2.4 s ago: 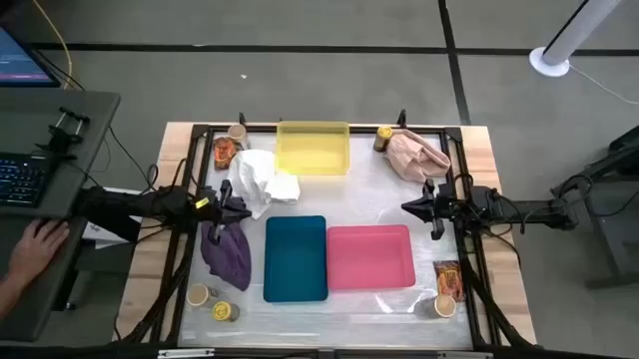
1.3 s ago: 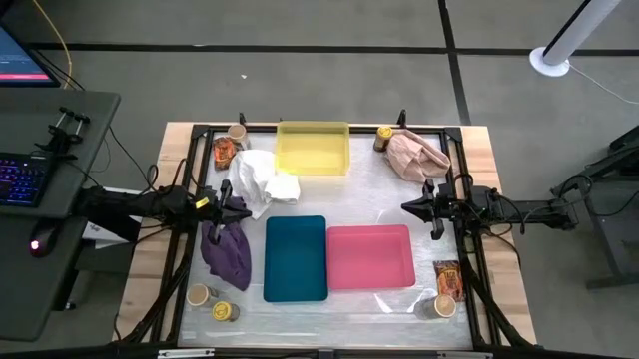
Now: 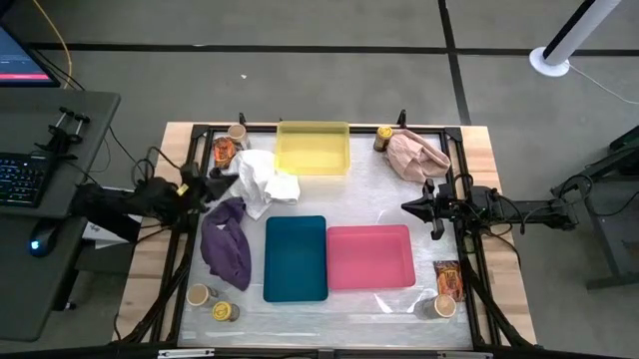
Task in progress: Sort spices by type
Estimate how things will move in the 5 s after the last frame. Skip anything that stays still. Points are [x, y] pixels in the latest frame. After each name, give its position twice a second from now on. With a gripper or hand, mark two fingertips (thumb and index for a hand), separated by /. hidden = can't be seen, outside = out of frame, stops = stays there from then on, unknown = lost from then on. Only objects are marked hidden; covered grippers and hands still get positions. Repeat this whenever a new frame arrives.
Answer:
spice jar with tan top: [239, 137] hidden [239, 137] [239, 137] [239, 137] [239, 137] [239, 137] [239, 137] [239, 137] [246, 132] [257, 124]
robot's left gripper: [240, 176]/[240, 176] [251, 141]/[251, 141] [238, 121]/[241, 124] [227, 123]/[241, 132] [230, 125]/[246, 134] [226, 125]/[243, 132] [230, 125]/[247, 132] [230, 124]/[247, 130] [229, 128]/[247, 134] [231, 131]/[248, 138] [232, 132]/[244, 137]

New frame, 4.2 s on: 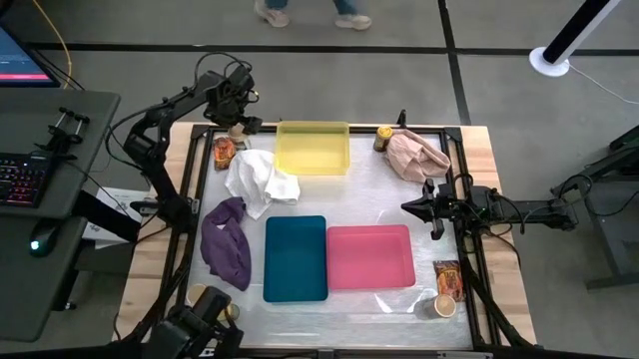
spice jar with tan top: [239, 137] [250, 129] [261, 121] [274, 123] [284, 133] [287, 134] stops
robot's left gripper: [229, 128]/[246, 135] [231, 132]/[247, 138] [234, 115]/[246, 121] [276, 112]/[283, 124] [283, 125]/[286, 138] [285, 122]/[290, 138] [285, 114]/[291, 131] [289, 106]/[298, 121] [313, 117]/[320, 131] [322, 126]/[327, 144] [280, 144]/[287, 153]
robot's right gripper: [401, 207]/[401, 207] [401, 207]/[401, 207] [401, 207]/[401, 207] [401, 207]/[401, 207] [401, 207]/[401, 207] [401, 207]/[401, 207] [401, 207]/[401, 207] [401, 207]/[401, 207] [401, 207]/[401, 207] [402, 199]/[401, 199] [425, 158]/[425, 158]

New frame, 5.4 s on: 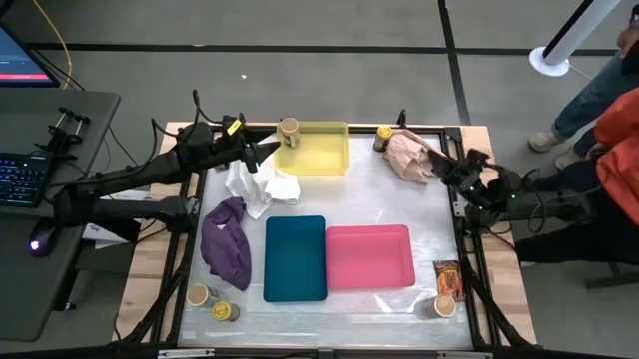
spice jar with tan top: [435, 307] [435, 307] [435, 307] [435, 307] [431, 299] [425, 286] [418, 272] [355, 179] [338, 138] stops
robot's left gripper: [273, 131]/[280, 142] [274, 135]/[280, 147] [275, 139]/[281, 150] [275, 141]/[280, 152] [278, 147]/[281, 157] [280, 152]/[283, 161] [268, 132]/[269, 147] [260, 139]/[264, 155] [262, 142]/[268, 155] [273, 149]/[281, 161] [276, 154]/[284, 166]
robot's right gripper: [425, 151]/[425, 151] [386, 177]/[390, 176] [416, 276]/[429, 259] [434, 311]/[456, 296] [436, 318]/[457, 299] [442, 315]/[455, 299] [408, 279]/[424, 269] [334, 173]/[349, 166] [333, 146]/[347, 140] [335, 149]/[349, 143] [329, 146]/[346, 139]

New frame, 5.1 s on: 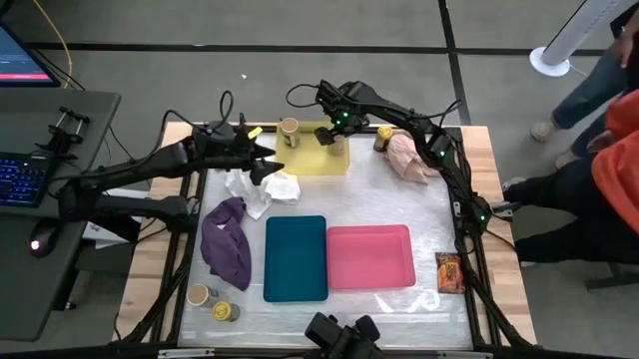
spice jar with tan top: [336, 143] [325, 137] [318, 136] [316, 138] [316, 138] [316, 138] [316, 138] [316, 138] [316, 138] [312, 136] [307, 134]
hand on the right: outside outside outside outside outside outside outside [335, 337]/[351, 331] [353, 351]/[371, 343] [347, 353]/[364, 345] [333, 351]/[348, 344]
robot's left gripper: [275, 153]/[283, 165] [256, 136]/[263, 149] stops
robot's right gripper: [329, 145]/[345, 139] [311, 134]/[325, 129] [313, 132]/[328, 127] [310, 134]/[324, 127] [311, 136]/[325, 128] [310, 138]/[323, 131] [308, 138]/[322, 129] [306, 134]/[321, 122] [327, 149]/[339, 133] [330, 142]/[331, 141] [321, 136]/[321, 136]

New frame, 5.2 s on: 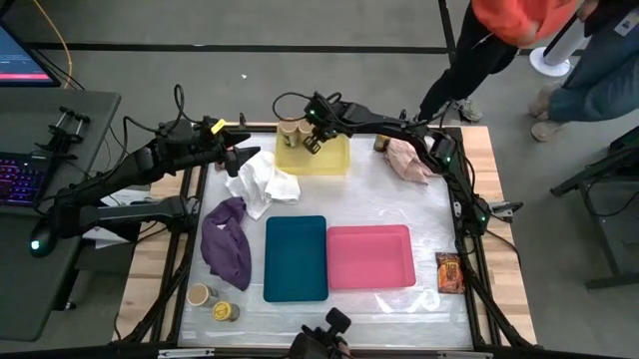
orange spice packet: [449, 273] [449, 273] [449, 273] [449, 273] [449, 273] [449, 273] [449, 274] [450, 280] [449, 278] [437, 267] [408, 254]
robot's left gripper: [251, 135]/[260, 148] [251, 136]/[260, 149] [260, 148]/[266, 162] [264, 152]/[269, 167] [265, 153]/[271, 166] [264, 152]/[271, 165] stops
robot's right gripper: [317, 133]/[317, 133] [327, 129]/[327, 129] [360, 181]/[360, 181] [430, 250]/[430, 250] [446, 270]/[446, 270] [443, 274]/[460, 265] [443, 274]/[461, 264] [444, 276]/[457, 269] [447, 278]/[448, 277] [429, 258]/[429, 257] [387, 248]/[386, 246]

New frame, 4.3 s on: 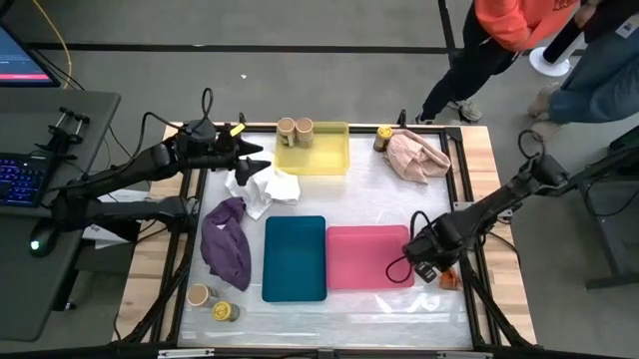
orange spice packet: [448, 272] [419, 260] [390, 247] [378, 247] stops
robot's right gripper: [445, 269]/[447, 267] [398, 247]/[398, 245] [382, 247]/[381, 245] [384, 252]/[378, 240] [379, 255]/[379, 254] [385, 252]/[385, 252] [380, 248]/[380, 248] [377, 245]/[377, 245] [364, 242]/[364, 242] [364, 238]/[364, 238] [359, 220]/[359, 220]

